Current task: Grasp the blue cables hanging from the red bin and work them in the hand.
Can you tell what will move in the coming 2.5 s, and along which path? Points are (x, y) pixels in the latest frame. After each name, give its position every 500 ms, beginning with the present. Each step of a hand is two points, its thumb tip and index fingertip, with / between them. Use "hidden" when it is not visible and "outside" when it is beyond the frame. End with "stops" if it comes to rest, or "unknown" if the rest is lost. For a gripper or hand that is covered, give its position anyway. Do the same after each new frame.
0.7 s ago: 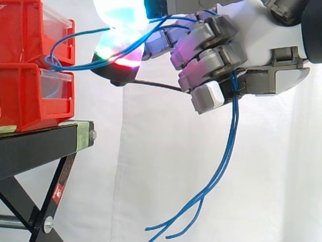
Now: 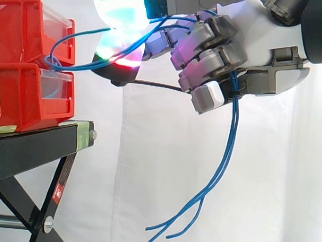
robot hand with glowing fingertips: (123, 24)/(120, 35) (123, 24)/(120, 35) (123, 24)/(120, 35) (122, 24)/(120, 34) (124, 28)/(122, 37) (126, 30)/(123, 39)

